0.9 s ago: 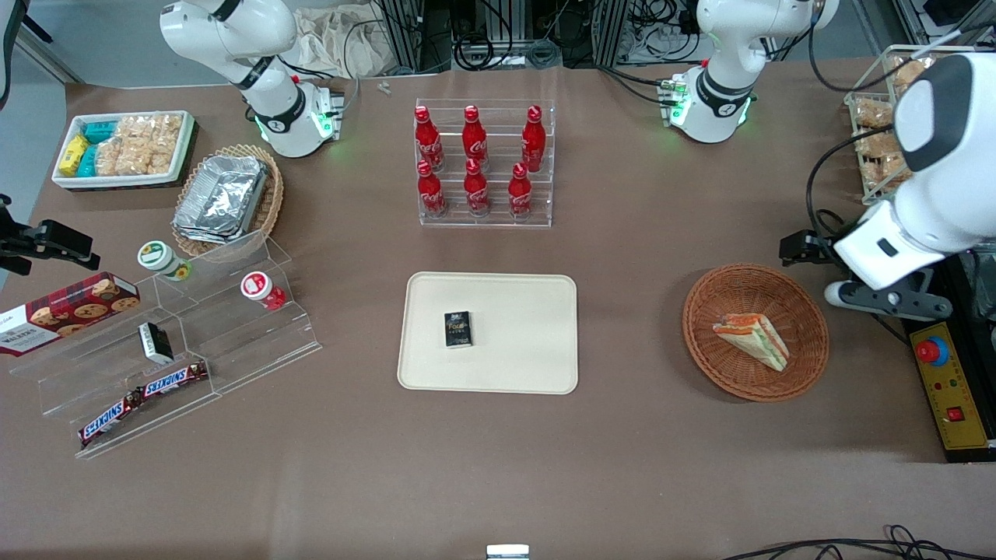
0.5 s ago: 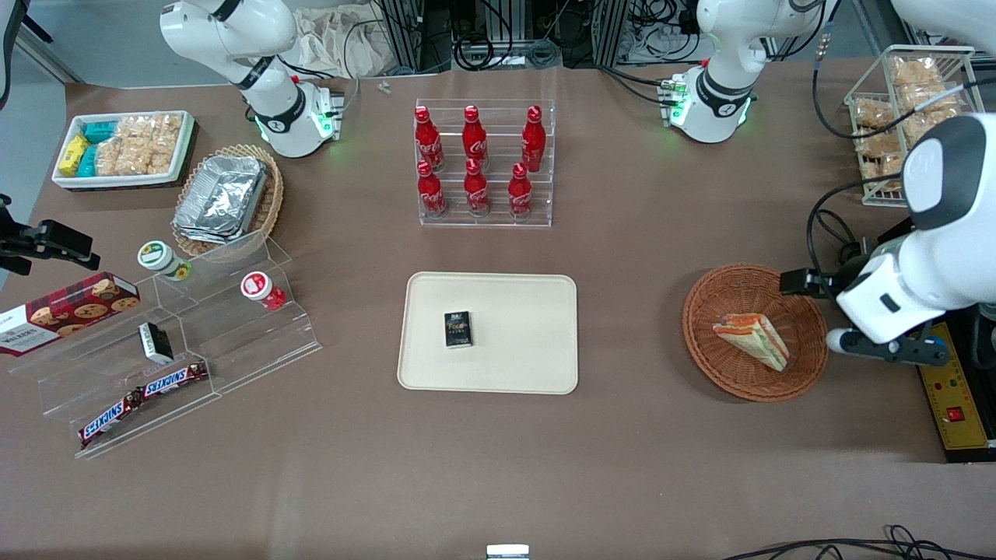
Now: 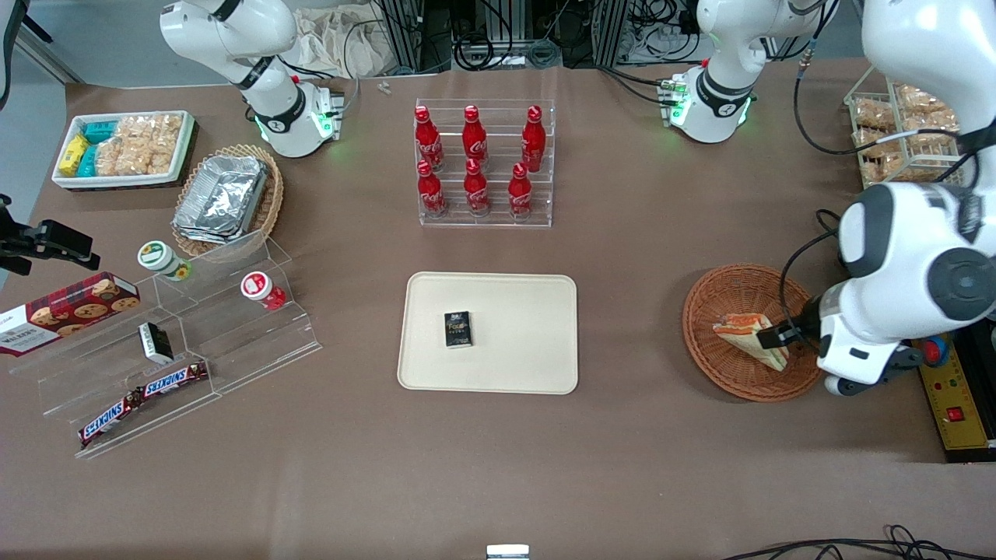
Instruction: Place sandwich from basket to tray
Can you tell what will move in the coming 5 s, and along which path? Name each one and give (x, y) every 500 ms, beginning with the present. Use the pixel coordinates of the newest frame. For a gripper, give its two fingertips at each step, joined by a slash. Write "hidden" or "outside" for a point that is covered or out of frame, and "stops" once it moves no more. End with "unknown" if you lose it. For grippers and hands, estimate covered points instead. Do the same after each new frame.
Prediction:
wrapped triangular sandwich: (753, 339) (753, 339) (753, 339) (753, 339) (753, 339) (753, 339) (725, 342) (590, 327) hidden hidden (542, 334)
gripper: (768, 342)/(814, 321) (754, 348)/(778, 309) (767, 342)/(785, 302) (761, 350)/(774, 309) (754, 348)/(762, 317) (756, 344)/(760, 329) (726, 343)/(731, 334) (587, 318)/(596, 314) (536, 327)/(545, 325) (537, 327)/(553, 324) (545, 330)/(588, 319)

